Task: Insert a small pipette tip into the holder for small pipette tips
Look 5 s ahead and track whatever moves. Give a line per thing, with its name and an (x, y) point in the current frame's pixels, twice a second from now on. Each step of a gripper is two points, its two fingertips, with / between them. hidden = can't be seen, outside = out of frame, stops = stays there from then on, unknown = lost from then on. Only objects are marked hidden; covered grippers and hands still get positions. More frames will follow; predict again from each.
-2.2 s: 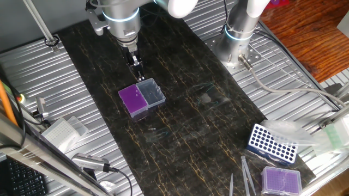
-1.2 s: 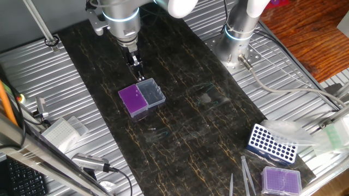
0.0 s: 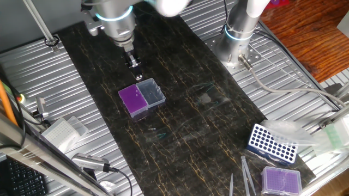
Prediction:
gripper: (138, 78)/(131, 65) (136, 75)/(134, 70) (135, 72)/(135, 72) (134, 73)/(134, 73) (132, 78)/(132, 78) (128, 86)/(128, 86) (125, 95)/(125, 95) (124, 103)/(124, 103) (123, 110)/(123, 110) (123, 115)/(123, 115) (123, 118)/(123, 118)

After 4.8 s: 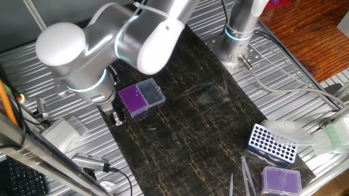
gripper: (123, 118)/(123, 118) (123, 118)/(123, 118) (123, 118)/(123, 118) (124, 117)/(124, 117) (123, 118)/(123, 118) (124, 117)/(124, 117) (123, 118)/(123, 118) (131, 124)/(131, 124) (139, 127)/(139, 127) (146, 123)/(146, 123) (149, 122)/(149, 122)

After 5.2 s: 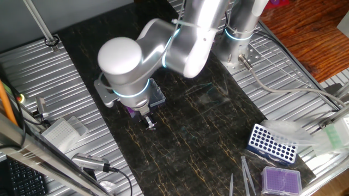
gripper: (148, 122)/(148, 122) (148, 125)/(148, 125) (149, 126)/(149, 126) (150, 128)/(150, 128) (151, 130)/(151, 130) (152, 129)/(152, 129) (152, 128)/(152, 128) stops

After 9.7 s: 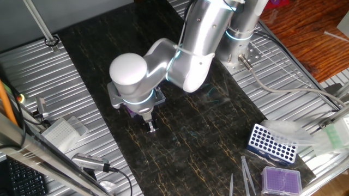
gripper: (152, 127)/(152, 126) (149, 122)/(149, 121) (146, 117)/(146, 116) (141, 111)/(140, 111) (137, 102)/(136, 102) (136, 89)/(135, 89) (136, 84)/(136, 83) (134, 80)/(134, 80) stops

